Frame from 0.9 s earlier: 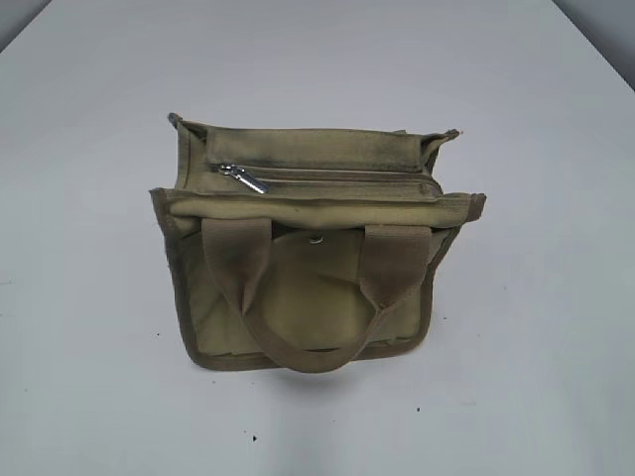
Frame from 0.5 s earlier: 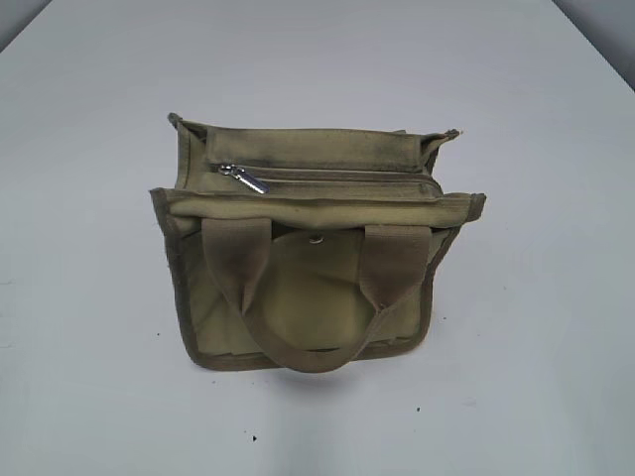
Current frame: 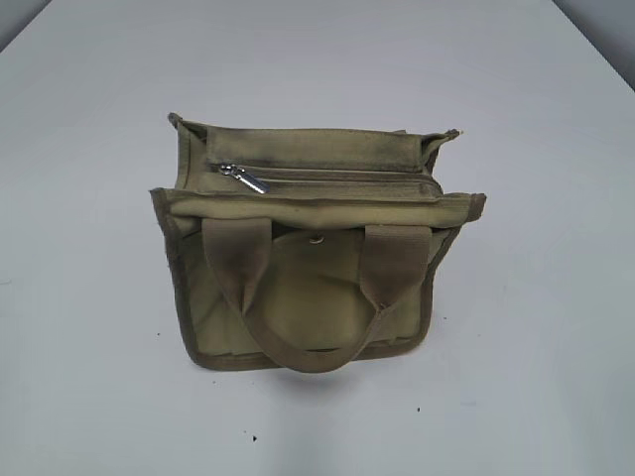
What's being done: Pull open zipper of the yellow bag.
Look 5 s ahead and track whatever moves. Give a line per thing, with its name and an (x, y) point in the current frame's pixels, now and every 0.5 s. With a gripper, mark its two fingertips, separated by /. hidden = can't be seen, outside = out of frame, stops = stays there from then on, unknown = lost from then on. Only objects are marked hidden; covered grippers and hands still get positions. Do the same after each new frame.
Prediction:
robot's left gripper: outside outside outside (87, 125)/(111, 93) (205, 163)/(232, 135) (241, 147)/(248, 140) (247, 139)/(249, 138) (250, 137)/(251, 135) (254, 137)/(255, 135) (252, 133)/(254, 131) (242, 137)/(250, 128)
robot's right gripper: outside outside outside outside (428, 167)/(463, 120) (262, 175)/(288, 129) (231, 175)/(251, 139) (252, 185)/(259, 170) (311, 183)/(311, 183) (494, 155)/(494, 154) (493, 185)/(512, 177)

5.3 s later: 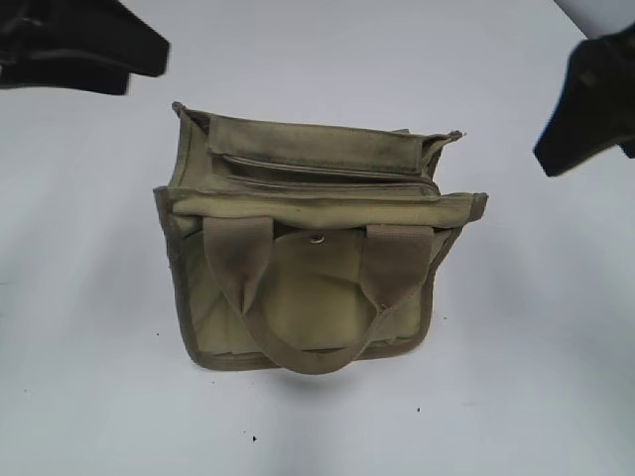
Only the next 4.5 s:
robot's left gripper: (139, 86)/(170, 69) outside outside stops
robot's right gripper: (549, 174)/(612, 151) outside outside outside outside outside outside outside outside unknown

